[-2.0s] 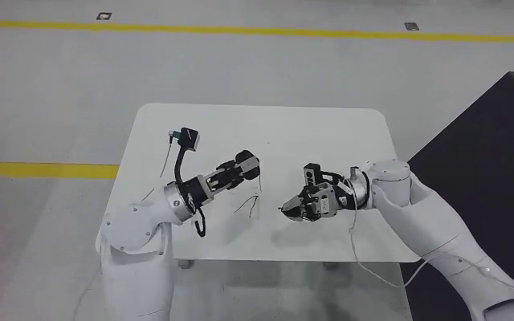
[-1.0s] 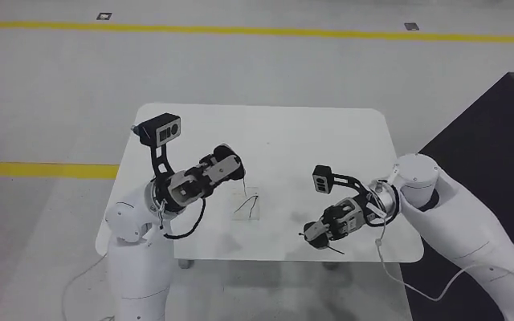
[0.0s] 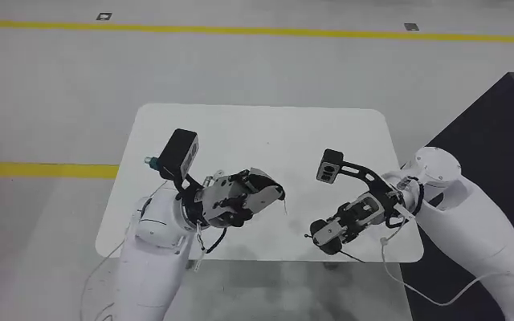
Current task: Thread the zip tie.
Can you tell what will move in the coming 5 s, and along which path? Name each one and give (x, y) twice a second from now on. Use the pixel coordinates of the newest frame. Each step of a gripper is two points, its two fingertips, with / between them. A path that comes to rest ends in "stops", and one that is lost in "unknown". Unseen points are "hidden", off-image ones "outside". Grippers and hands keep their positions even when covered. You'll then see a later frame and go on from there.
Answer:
black zip tie: (282, 196) (300, 217) (296, 214) (303, 220) (305, 224) (306, 226) stops
black zip tie: (334, 248) (337, 242) (325, 246) (328, 259) (336, 260) stops
robot's left gripper: (283, 187)/(282, 189) (309, 222)/(309, 223) (300, 210)/(299, 211) (306, 217)/(306, 218) (311, 222)/(310, 223) stops
robot's right gripper: (313, 242)/(313, 243) (316, 233)/(316, 234) (300, 246)/(300, 247) (308, 254)/(308, 254) (314, 255)/(313, 256) stops

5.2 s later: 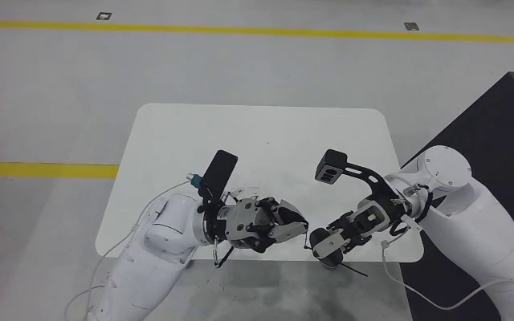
black zip tie: (305, 229) (303, 234) (302, 234) (296, 236) (301, 225) (308, 213) (316, 201) stops
black zip tie: (336, 261) (332, 263) (333, 265) (335, 264) (340, 256) (346, 248) (352, 240) stops
robot's left gripper: (310, 226)/(310, 227) (307, 232)/(307, 233) (307, 232)/(306, 233) (307, 194)/(286, 275) (278, 163)/(259, 251) (275, 167)/(269, 243) (289, 180)/(295, 264) (288, 180)/(301, 260) (293, 176)/(310, 262) (312, 192)/(324, 243) (315, 198)/(326, 245)
robot's right gripper: (314, 255)/(313, 256) (309, 257)/(309, 257) (311, 259)/(310, 259) (312, 258)/(311, 258) (321, 249)/(321, 249) (330, 229)/(329, 229) stops

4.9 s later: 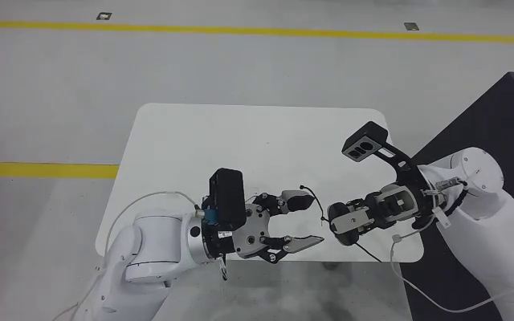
black zip tie: (316, 201) (317, 201) (317, 201) (326, 208) (319, 207) (313, 207) (307, 206) (303, 204) (302, 192) (300, 194) (298, 181)
black zip tie: (352, 240) (352, 240) (352, 240) (352, 239) (352, 239) (352, 239) (352, 239) (349, 236) (340, 229) (337, 231) (331, 215)
robot's left gripper: (313, 196)/(324, 244) (322, 200)/(331, 237) (320, 204)/(326, 227) (323, 218)/(323, 218) (318, 217)/(318, 217) (311, 210)/(311, 211) (306, 204)/(306, 205) (265, 161)/(287, 224) (175, 115)/(218, 180) (166, 115)/(210, 177) (149, 108)/(196, 163)
robot's right gripper: (330, 228)/(330, 229) (330, 228)/(330, 229) (330, 228)/(330, 229) (330, 228)/(330, 229) (330, 226)/(329, 226) (331, 226)/(330, 226) (330, 227)/(330, 227) (330, 226)/(330, 226) (319, 214)/(319, 214) (319, 219)/(318, 219) (314, 198)/(313, 198)

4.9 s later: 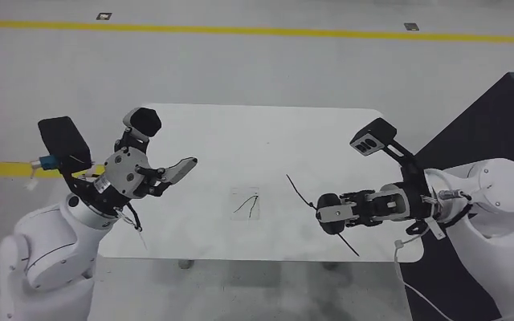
black zip tie: (298, 193) (279, 173) (268, 177) (259, 183) (242, 194) (247, 202) (243, 196) (240, 201) stops
black zip tie: (335, 230) (308, 198) (286, 197) (268, 198) (251, 203) (257, 210) (252, 207) (249, 229) stops
robot's right gripper: (316, 215)/(315, 215) (283, 188)/(283, 188) (277, 188)/(278, 188) (264, 196)/(264, 196) (240, 199)/(240, 199) (249, 211)/(249, 210) (246, 200)/(249, 200) (233, 185)/(234, 185) (231, 151)/(232, 151) (250, 171)/(251, 171) (237, 176)/(265, 167)

